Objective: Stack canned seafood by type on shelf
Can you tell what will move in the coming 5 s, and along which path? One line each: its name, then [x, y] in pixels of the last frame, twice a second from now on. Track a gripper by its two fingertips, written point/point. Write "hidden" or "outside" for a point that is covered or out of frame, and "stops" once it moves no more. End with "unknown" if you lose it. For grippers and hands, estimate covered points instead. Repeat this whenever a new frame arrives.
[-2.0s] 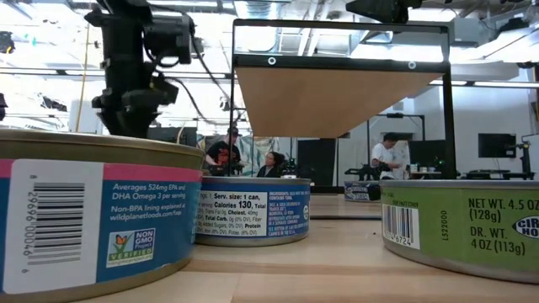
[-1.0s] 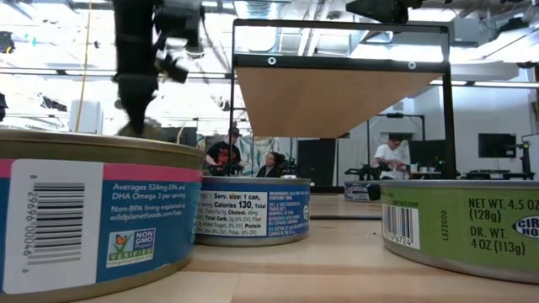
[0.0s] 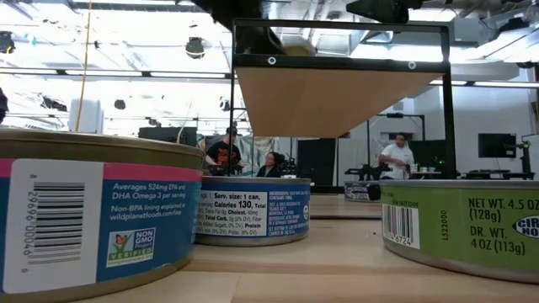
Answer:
robot's left gripper: [285, 52]/[285, 60] [287, 72]/[286, 83] [283, 74]/[281, 90] [277, 71]/[277, 84] [260, 70]/[256, 79] [189, 98]/[186, 89] [160, 165]/[166, 156] [170, 174]/[174, 168] [166, 179]/[166, 177] [139, 185]/[139, 185] [153, 136]/[153, 136]

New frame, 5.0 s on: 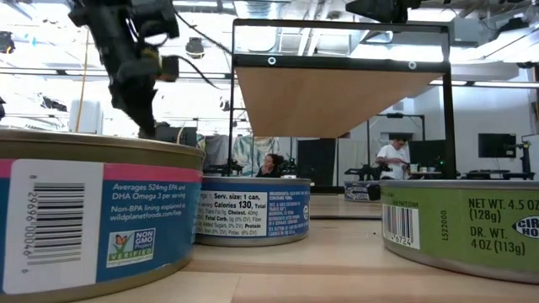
gold can with pink label: hidden hidden hidden hidden hidden hidden [222, 72] [252, 61] [282, 49] [295, 49] [295, 56]
robot's left gripper: [153, 136]/[153, 136] [157, 137]/[171, 127] [150, 167]/[173, 161] [143, 162]/[157, 167] [165, 160]/[165, 164] [162, 135]/[164, 137] [214, 39]/[218, 34] [245, 29]/[251, 35] [266, 31]/[271, 41] [276, 46]/[279, 57] [279, 48]/[282, 59]

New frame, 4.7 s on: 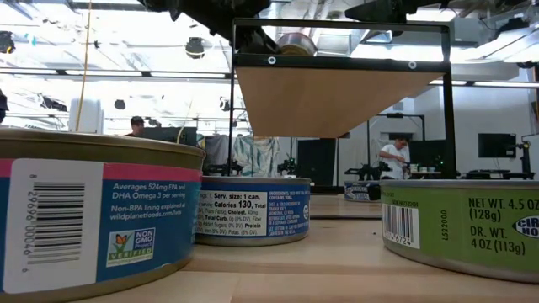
gold can with pink label: [296, 52] [295, 58] [296, 62] [296, 66] hidden hidden hidden hidden hidden hidden hidden
robot's left gripper: [279, 48]/[282, 59] [278, 48]/[282, 60] [278, 58]/[279, 71] [265, 64]/[264, 76] [202, 89]/[196, 91] [121, 133]/[108, 127] [104, 170]/[89, 163] [93, 188]/[86, 186] [98, 185]/[98, 185] [109, 185]/[109, 185] [123, 143]/[123, 143]
robot's right gripper: outside/[346, 15] outside/[346, 15] outside/[346, 15] outside/[345, 15] [351, 6]/[352, 28] [348, 2]/[349, 26] [338, 5]/[342, 29] stops

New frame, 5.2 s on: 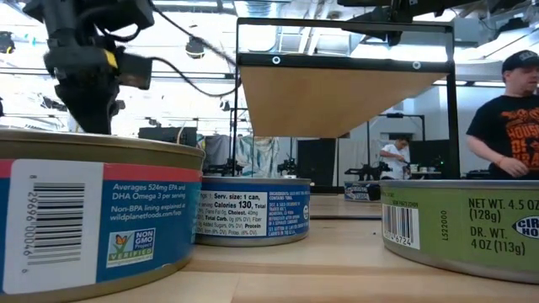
robot's left gripper: [109, 154]/[107, 152] [123, 166]/[124, 164] [128, 177]/[128, 176] [118, 186]/[118, 186] [127, 163]/[127, 163] [129, 157]/[124, 159] [134, 154]/[133, 157] [146, 163]/[147, 163] [145, 174]/[147, 174] [137, 193]/[137, 193] [149, 169]/[152, 168]

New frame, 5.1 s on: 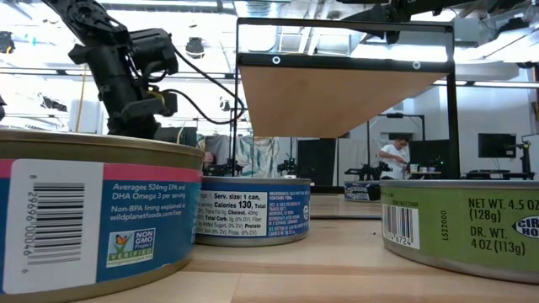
robot's left gripper: [150, 170]/[153, 169] [152, 180]/[154, 180] [141, 183]/[141, 183] [133, 185]/[133, 185] [142, 175]/[142, 175] [147, 173]/[147, 173] [131, 182]/[131, 182] [129, 186]/[129, 186] [129, 194]/[129, 194] [118, 172]/[118, 172] [155, 117]/[151, 120]

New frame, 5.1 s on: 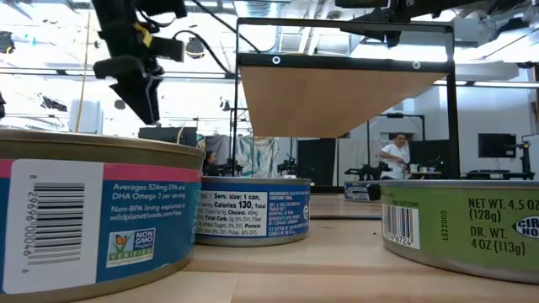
robot's left gripper: [156, 120]/[150, 124] [147, 158]/[128, 163] [144, 142]/[128, 147] [117, 136]/[113, 138] [82, 157]/[73, 158] [82, 163]/[77, 162] [156, 90]/[155, 79] [228, 51]/[228, 37] [264, 67]/[266, 50] [282, 83]/[285, 66] [288, 81]/[294, 55]

